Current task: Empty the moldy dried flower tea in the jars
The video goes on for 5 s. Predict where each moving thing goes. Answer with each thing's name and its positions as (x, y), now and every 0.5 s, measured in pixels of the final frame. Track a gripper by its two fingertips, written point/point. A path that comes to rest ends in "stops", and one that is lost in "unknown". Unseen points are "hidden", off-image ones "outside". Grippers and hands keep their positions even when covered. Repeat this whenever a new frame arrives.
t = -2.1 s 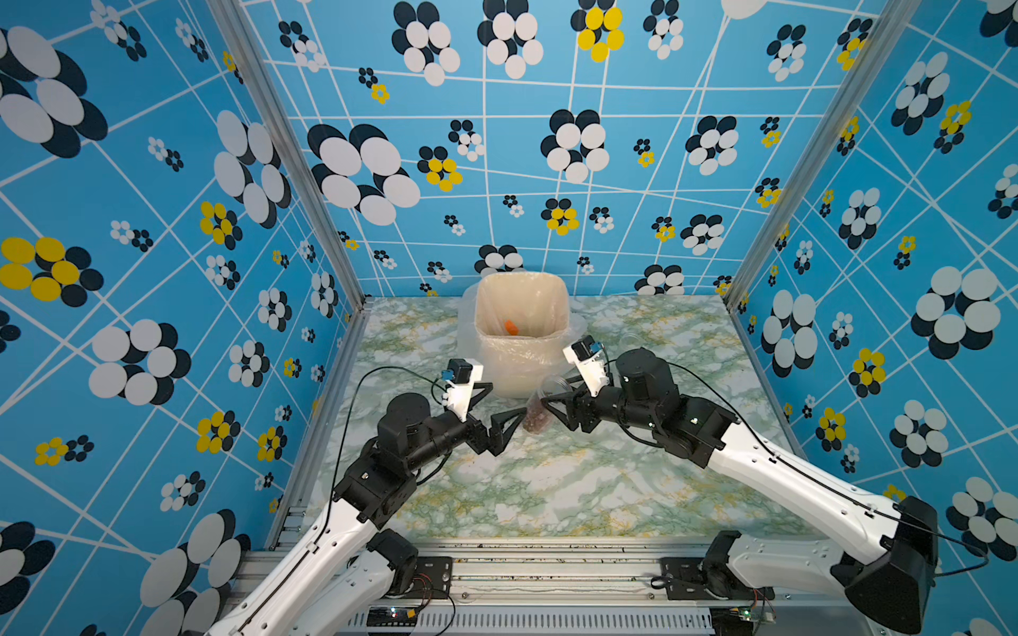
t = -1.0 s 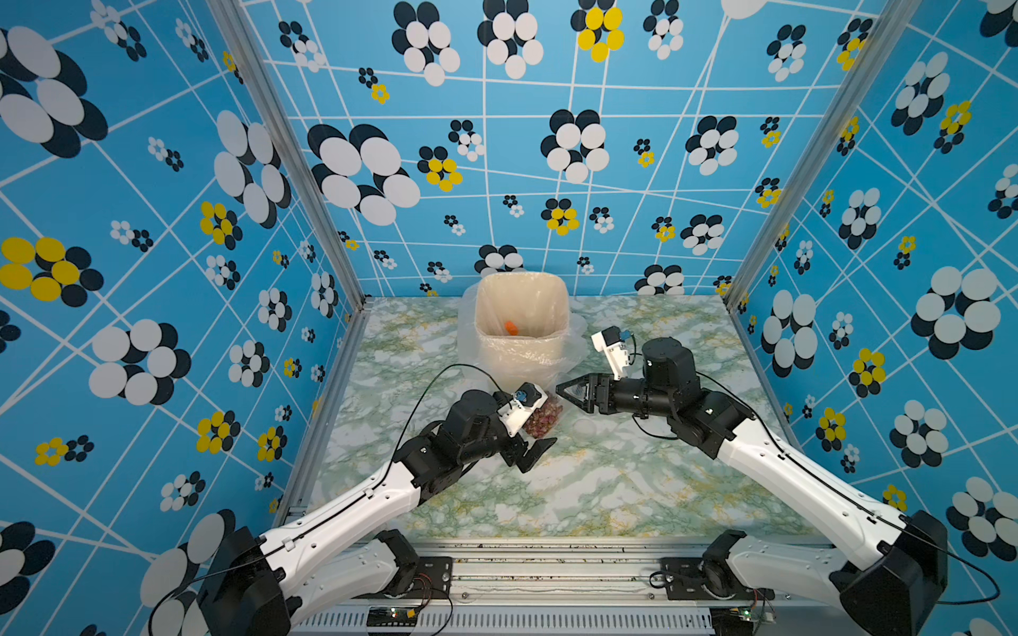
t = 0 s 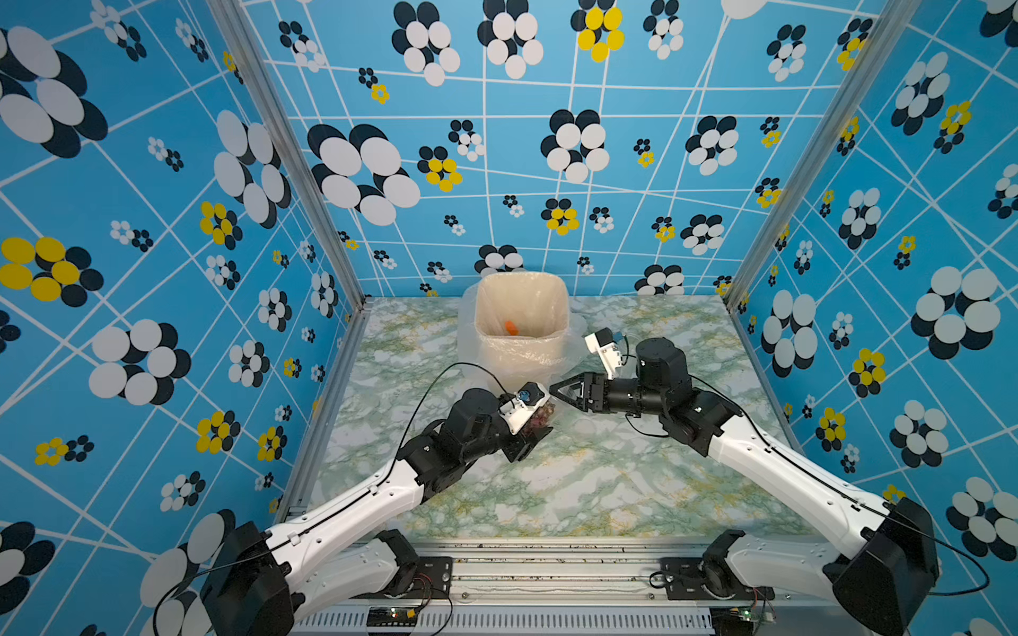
clear round jar lid: (553, 394) (552, 399) (554, 403) (556, 408) (559, 412) (563, 415) (555, 404) stops
robot's left gripper: (535, 402)/(552, 426) (532, 400)/(548, 425) (528, 399)/(543, 425) (527, 400)/(542, 426) (537, 417)/(551, 444) (543, 432)/(554, 457) (537, 410)/(551, 435) stops
robot's right gripper: (551, 390)/(563, 392) (555, 389)/(572, 392) (553, 405)/(572, 409) (554, 408)/(567, 411) (561, 424)/(570, 413) (566, 437)/(569, 416) (565, 412)/(581, 396) (555, 390)/(574, 394) (552, 392)/(572, 398) (547, 396)/(564, 402) (551, 406)/(564, 408)

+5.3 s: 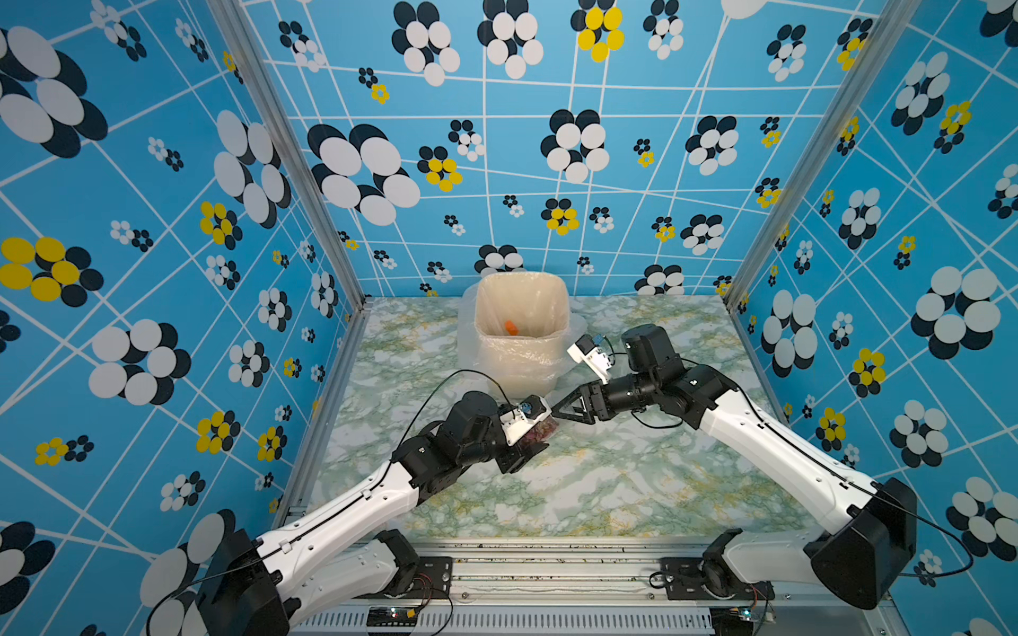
robot's left gripper: (535, 417)/(549, 443) (549, 436)/(555, 459) (552, 437)/(556, 459) (534, 408)/(547, 431) (529, 406)/(545, 432) (528, 407)/(543, 433) (526, 411)/(540, 437) (529, 418)/(542, 445) (537, 438)/(547, 463) (542, 444)/(549, 468) (537, 423)/(548, 448)
robot's right gripper: (552, 413)/(564, 408) (560, 429)/(560, 405) (561, 428)/(558, 402) (566, 406)/(573, 382) (560, 387)/(581, 385) (547, 396)/(569, 396) (546, 401)/(564, 399) (547, 412)/(561, 407) (554, 431)/(558, 412) (560, 436)/(559, 413) (559, 424)/(562, 395)

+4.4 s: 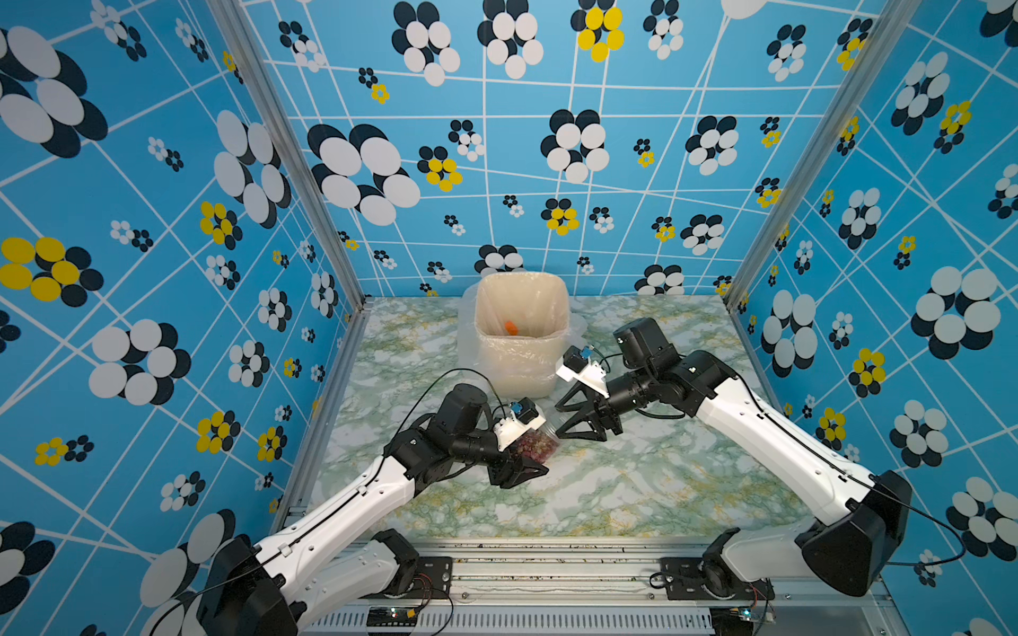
clear jar of dried flower tea: (542, 439) (546, 434) (531, 409) (534, 412) (534, 413) (534, 413) (536, 415) (544, 429) (547, 434) (534, 412) (531, 407)
clear round jar lid: (558, 420) (560, 415) (544, 393) (547, 396) (547, 396) (547, 396) (549, 398) (559, 410) (562, 417) (547, 396) (544, 391)
robot's left gripper: (539, 442)/(548, 467) (542, 436)/(551, 461) (526, 404)/(542, 429) (527, 407)/(542, 432) (525, 409)/(540, 434) (525, 404)/(540, 429) (526, 404)/(542, 430) (543, 429)/(552, 455) (550, 434)/(555, 459) (533, 409)/(546, 433) (526, 399)/(542, 424)
robot's right gripper: (558, 435)/(557, 412) (561, 432)/(560, 404) (562, 381)/(580, 371) (549, 384)/(574, 386) (542, 394)/(563, 394) (541, 395)/(559, 396) (542, 398)/(557, 397) (557, 428)/(562, 406) (565, 434)/(566, 404) (558, 412)/(572, 381) (546, 381)/(571, 380)

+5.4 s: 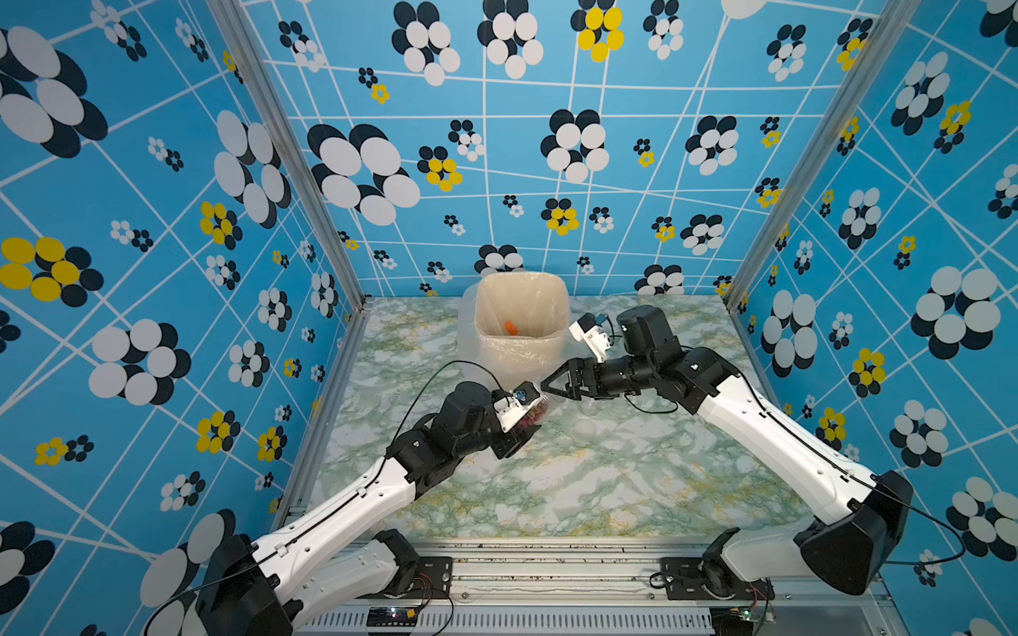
clear jar of dried flower tea: (533, 407) (534, 410) (541, 425) (544, 426) (531, 405) (536, 408) (533, 407) (533, 410) (544, 423) (537, 414) (522, 398)
clear round jar lid: (546, 391) (547, 393) (555, 405) (557, 407) (544, 390) (547, 391) (546, 390) (546, 393) (563, 401) stops
robot's left gripper: (524, 399)/(540, 424) (525, 403)/(541, 428) (541, 425)/(550, 449) (547, 428)/(550, 452) (531, 406)/(543, 427) (529, 402)/(544, 427) (526, 398)/(541, 423) (527, 403)/(542, 428) (545, 427)/(552, 449) (538, 417)/(549, 438) (518, 394)/(535, 416)
robot's right gripper: (542, 387)/(566, 388) (541, 395)/(556, 395) (553, 420)/(557, 399) (558, 424)/(557, 395) (556, 404)/(568, 374) (544, 371)/(569, 370) (543, 387)/(565, 389) (542, 395)/(558, 393) (561, 416)/(565, 388) stops

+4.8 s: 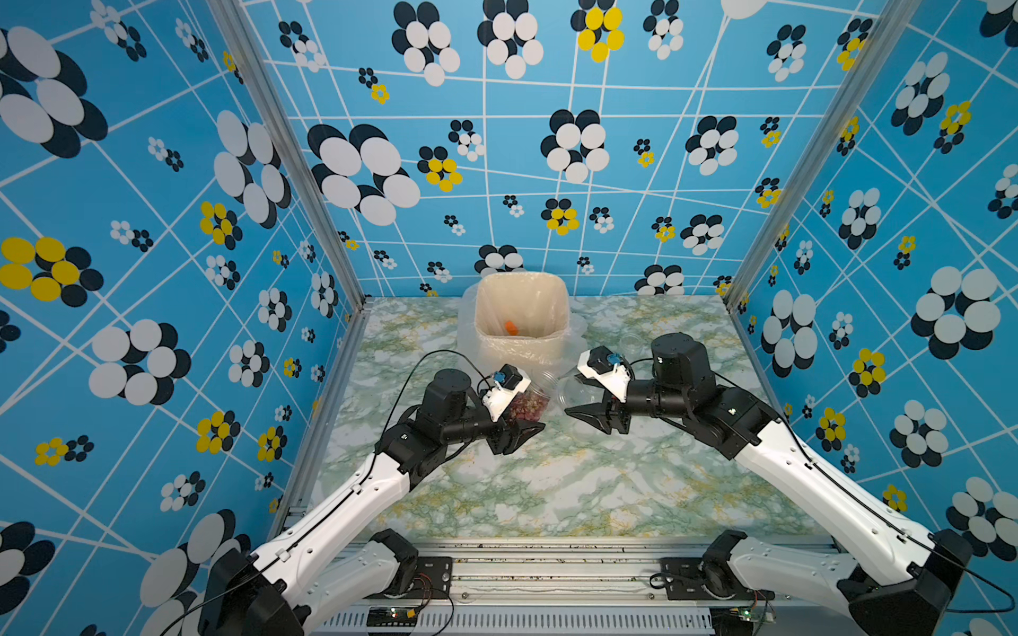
clear jar of dried flower tea: (530, 402) (511, 392) (503, 387) (503, 386) (503, 386) (503, 386) (502, 385) (496, 374) (493, 346) (488, 328) (487, 321)
clear round jar lid: (571, 394) (563, 412) (553, 435) (546, 456) (544, 463) stops
robot's left gripper: (529, 402)/(544, 424) (504, 384)/(524, 404) (495, 381)/(517, 400) (494, 382)/(516, 401) (494, 382)/(516, 401) (494, 382)/(516, 401) (493, 382)/(516, 402) (485, 369)/(509, 390) (471, 348)/(494, 369) (457, 320)/(476, 344) (454, 294)/(466, 320)
robot's right gripper: (566, 411)/(574, 382) (559, 423)/(572, 402) (544, 439)/(557, 419) (541, 463)/(552, 442) (539, 474)/(550, 452) (538, 478)/(550, 452) (529, 470)/(546, 436) (531, 437)/(554, 399) (543, 425)/(572, 392) (550, 414)/(581, 388) (554, 412)/(585, 390)

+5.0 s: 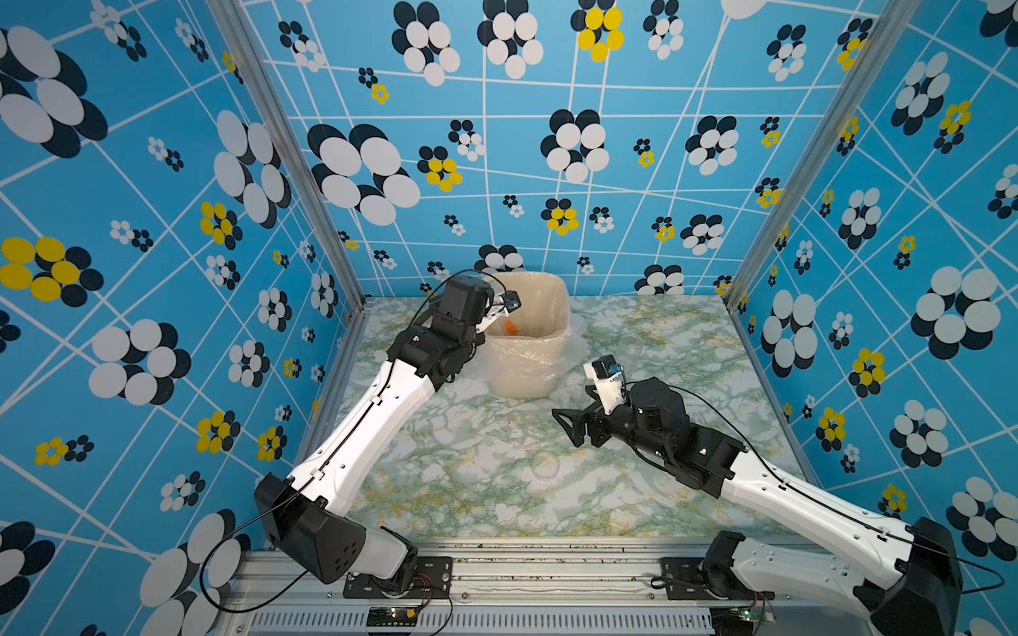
robot's left gripper: (454, 294)/(466, 320) (460, 285)/(466, 312) (467, 286)/(467, 313) (468, 282)/(463, 308) (470, 281)/(463, 306) (467, 284)/(462, 310) (462, 287)/(464, 314) (467, 291)/(476, 318) (476, 298)/(487, 324) stops
robot's right gripper: (554, 412)/(585, 390) (556, 411)/(588, 392) (558, 409)/(590, 394) (559, 409)/(590, 395) (560, 411)/(590, 399) (560, 411)/(589, 400) (564, 397)/(589, 391) (561, 365)/(580, 366) (538, 317)/(545, 327) (524, 297)/(529, 307) (517, 287)/(521, 297)

